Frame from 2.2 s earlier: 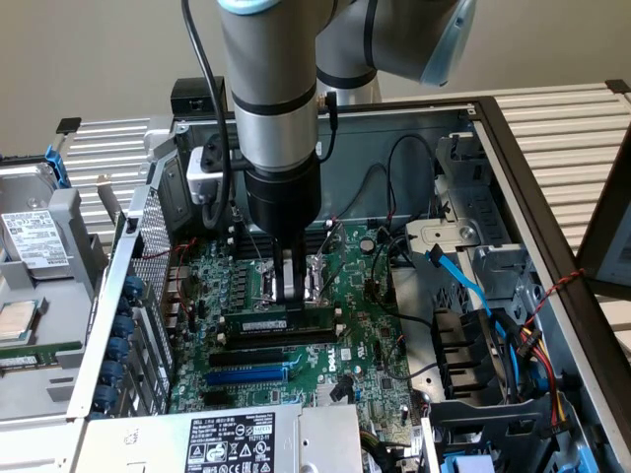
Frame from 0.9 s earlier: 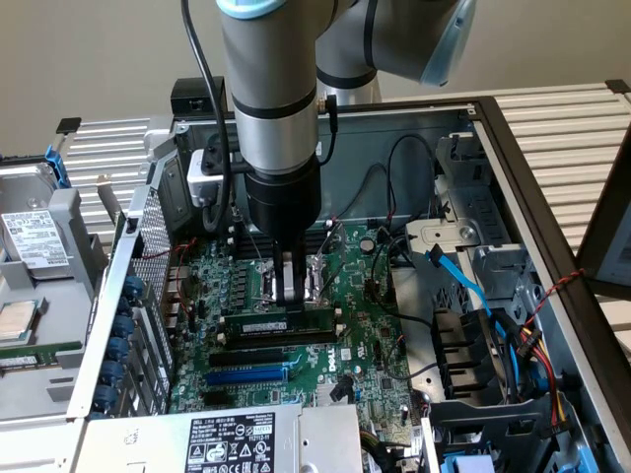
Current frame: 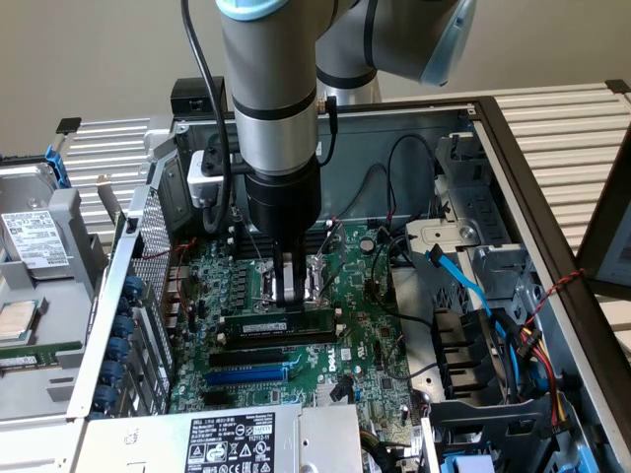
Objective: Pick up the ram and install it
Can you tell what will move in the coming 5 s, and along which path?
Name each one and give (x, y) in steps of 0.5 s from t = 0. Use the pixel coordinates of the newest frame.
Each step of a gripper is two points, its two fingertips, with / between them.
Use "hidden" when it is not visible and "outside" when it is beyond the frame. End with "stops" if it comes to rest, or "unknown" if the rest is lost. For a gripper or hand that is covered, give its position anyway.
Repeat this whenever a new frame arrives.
black two-finger gripper: (295, 323)/(295, 319) (296, 326)/(295, 316) (296, 327)/(295, 315) (296, 327)/(295, 315) (295, 319)/(294, 307) stops

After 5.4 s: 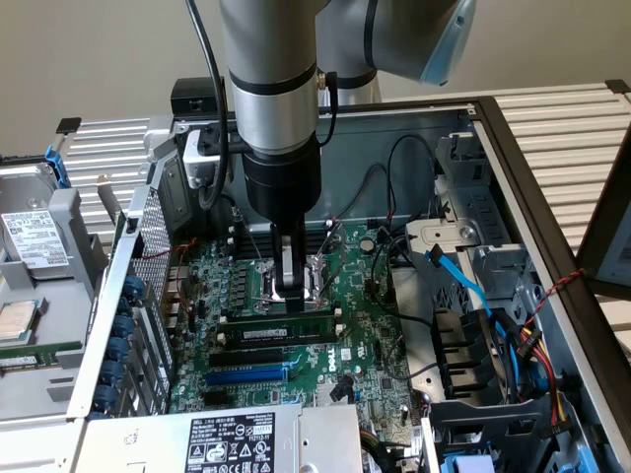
black two-finger gripper: (295, 309)/(295, 305) (295, 316)/(295, 312) (295, 320)/(295, 316) (295, 322)/(295, 318) (290, 319)/(290, 315) (282, 316)/(282, 312) (270, 316)/(270, 312) (267, 321)/(267, 317) (267, 320)/(267, 316) (270, 310)/(270, 306) (274, 296)/(274, 292)

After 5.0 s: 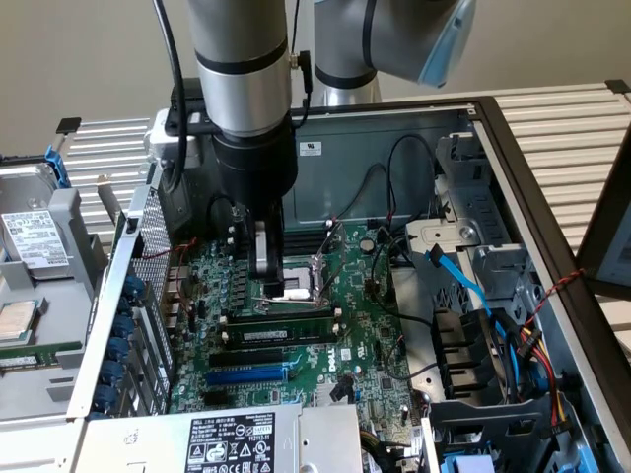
black two-finger gripper: (274, 296)/(274, 292) (279, 293)/(279, 289) (282, 291)/(282, 287) (282, 291)/(282, 287) (282, 291)/(283, 287) (282, 291)/(283, 287) (282, 293)/(284, 289) (282, 294)/(285, 291) (282, 296)/(286, 293) stops

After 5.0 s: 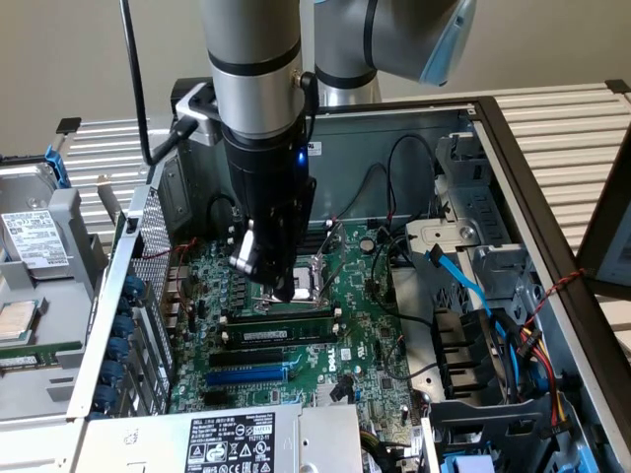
black two-finger gripper: (283, 301)/(287, 298) (283, 303)/(287, 300) (283, 305)/(288, 303) (283, 308)/(288, 306) (283, 311)/(288, 309) (283, 312)/(288, 311) (283, 313)/(288, 312) (283, 315)/(288, 314) (282, 317)/(287, 316) stops

